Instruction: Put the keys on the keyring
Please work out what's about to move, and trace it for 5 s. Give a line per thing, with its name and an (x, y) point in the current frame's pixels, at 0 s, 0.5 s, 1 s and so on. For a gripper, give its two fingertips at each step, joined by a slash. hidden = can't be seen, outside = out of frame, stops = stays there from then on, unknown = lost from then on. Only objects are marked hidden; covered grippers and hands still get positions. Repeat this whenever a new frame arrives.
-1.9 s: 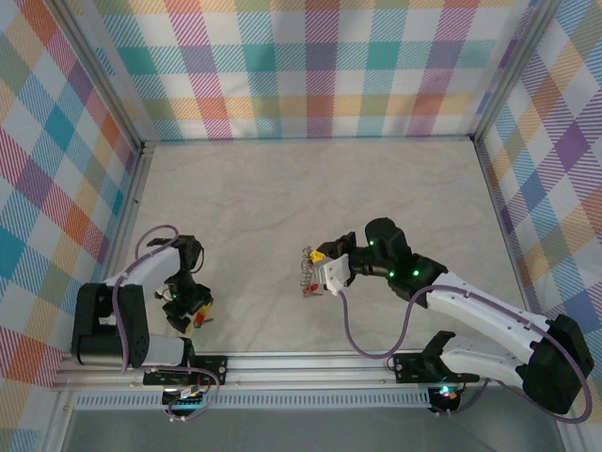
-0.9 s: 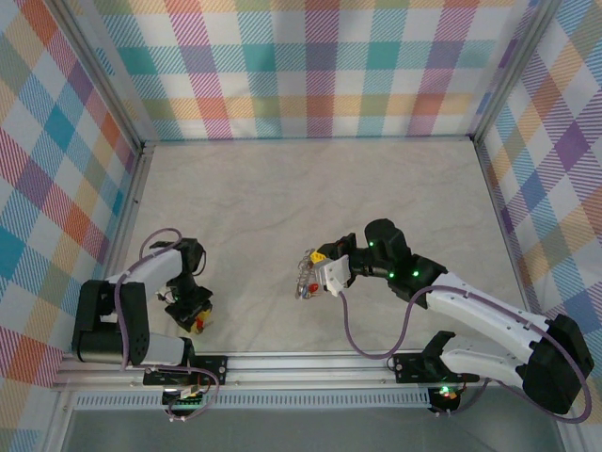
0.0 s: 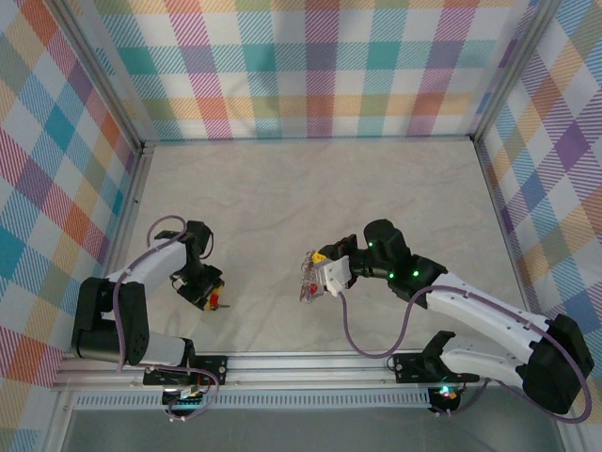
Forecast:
key with red tag: (216, 303) (217, 304) (223, 301) (225, 299) (225, 297) (225, 299) (238, 297) (238, 295) (238, 295) (237, 295) (233, 303)
robot's left gripper: (208, 305)/(216, 295) (206, 316)/(213, 307) (211, 316)/(220, 306) (229, 292)/(239, 287) (206, 298)/(224, 286) (215, 306)/(227, 295) (234, 297)/(240, 292) (232, 286)/(239, 281) (228, 293)/(234, 287) (229, 297)/(236, 289) (232, 297)/(234, 294)

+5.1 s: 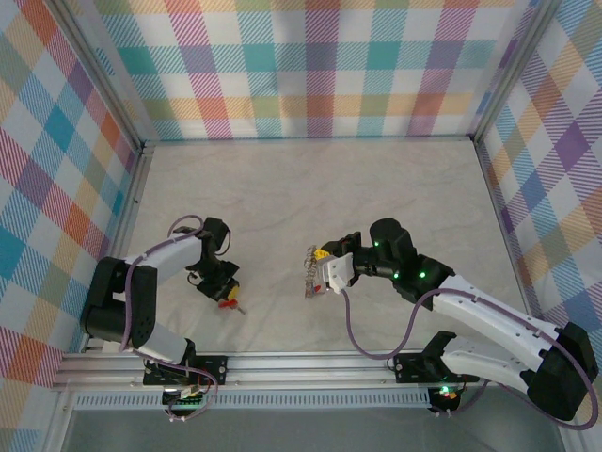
key with red tag: (231, 305) (231, 305) (233, 302) (233, 302) (233, 302) (232, 302) (229, 302) (250, 272) (277, 256) (288, 256) (294, 260)
robot's left gripper: (232, 297)/(233, 296) (231, 296)/(231, 295) (233, 293)/(237, 289) (236, 296)/(245, 289) (234, 294)/(247, 293) (231, 296)/(240, 297) (234, 296)/(235, 296) (243, 276)/(243, 277) (274, 246)/(274, 247) (291, 254)/(291, 254) (298, 259)/(298, 259)

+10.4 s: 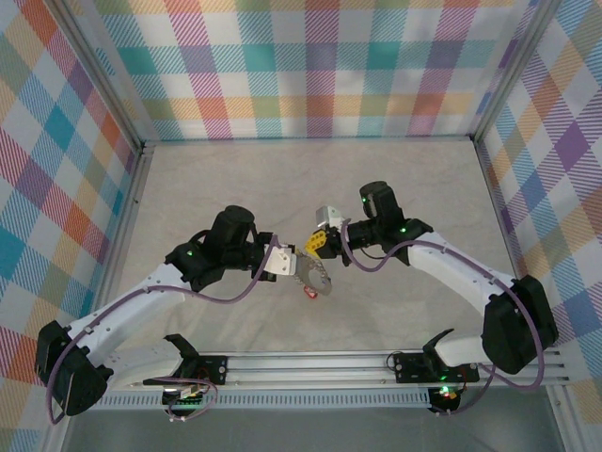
key with red tag: (297, 258) (306, 263) (315, 267) (325, 272) stops
large metal keyring with tags: (311, 273) (316, 279) (321, 284) (326, 290) stops
robot's left gripper: (298, 257)/(298, 258) (298, 249)/(299, 259) (298, 243)/(301, 254) (285, 239)/(291, 250) (216, 225)/(241, 225) (217, 235)/(240, 233) (224, 238)/(246, 236) (227, 239)/(249, 237) (225, 242)/(247, 240) stops
robot's right gripper: (307, 248)/(307, 248) (307, 245)/(307, 245) (308, 247)/(308, 247) (333, 222)/(340, 213) (362, 240)/(374, 244) (367, 291)/(375, 298) (364, 300)/(369, 310) (358, 299)/(363, 312) (361, 298)/(367, 304) (353, 300)/(361, 304) (340, 298)/(346, 300)

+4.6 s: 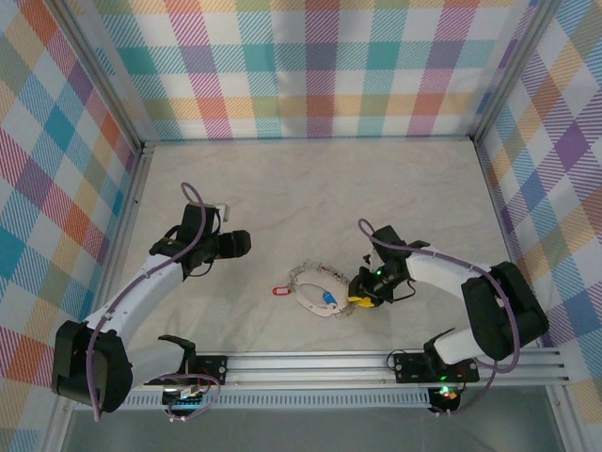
large metal keyring with tags: (323, 289) (323, 289) (323, 289) (321, 290) (320, 291) (318, 292) (316, 293) stops
robot's left gripper: (224, 243)/(246, 241) (225, 246)/(247, 244) (227, 246)/(250, 246) (227, 246)/(250, 246) (230, 247)/(252, 247) (271, 274)/(289, 271) (274, 280)/(293, 276) (281, 288)/(299, 283) (290, 278)/(307, 273) (277, 277)/(296, 272) (228, 264)/(247, 247)
robot's right gripper: (349, 299)/(357, 302) (342, 297)/(349, 300) (352, 290)/(362, 294) (340, 295)/(350, 298) (347, 290)/(358, 293) (335, 299)/(345, 302) (335, 299)/(345, 302) (332, 298)/(344, 301) (322, 313)/(334, 312) (330, 290)/(343, 292) (286, 259)/(292, 255)

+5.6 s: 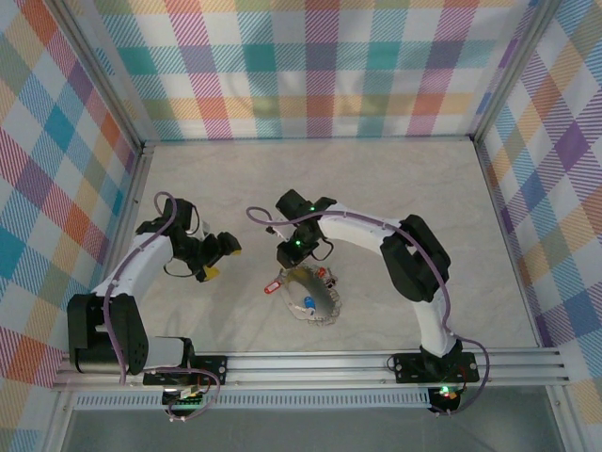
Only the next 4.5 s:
robot's right gripper: (284, 265)/(288, 262) (284, 272)/(287, 268) (288, 274)/(293, 269) (293, 276)/(294, 267) (293, 274)/(291, 267) (295, 279)/(292, 272) (291, 285)/(287, 276) (288, 279)/(285, 270) (287, 281)/(286, 271) (285, 287)/(283, 275)

